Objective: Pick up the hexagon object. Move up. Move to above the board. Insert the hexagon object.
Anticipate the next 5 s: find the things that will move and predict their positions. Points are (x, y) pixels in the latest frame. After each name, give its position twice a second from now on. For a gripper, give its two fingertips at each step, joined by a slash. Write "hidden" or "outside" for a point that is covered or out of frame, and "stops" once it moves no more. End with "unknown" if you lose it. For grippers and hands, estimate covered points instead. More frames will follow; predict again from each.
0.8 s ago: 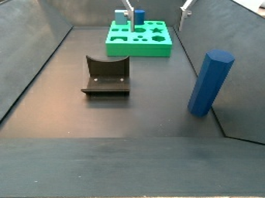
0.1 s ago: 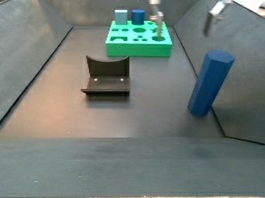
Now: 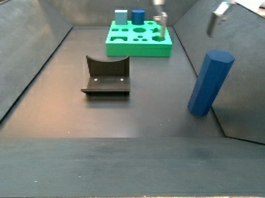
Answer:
long blue hexagonal peg: (210, 83) (210, 83) (209, 83) (207, 83) (206, 82) (207, 76) (211, 60) (218, 38) (207, 20) (184, 7) (165, 2)
gripper: (167, 36)/(208, 36) (192, 44)/(235, 43) (189, 66)/(228, 65) (200, 69)/(218, 68) (200, 69)/(217, 68) (199, 63)/(217, 63) (206, 43)/(226, 44) (209, 17)/(232, 16) outside outside outside

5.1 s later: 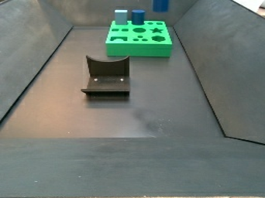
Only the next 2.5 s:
long blue hexagonal peg: (161, 2) hidden (151, 2) (158, 7) (160, 16) (169, 22)
green board with shaped holes: (139, 38) (139, 38) (139, 38) (139, 38) (139, 38) (145, 39)
gripper: outside outside outside outside outside (165, 12)/(175, 13)

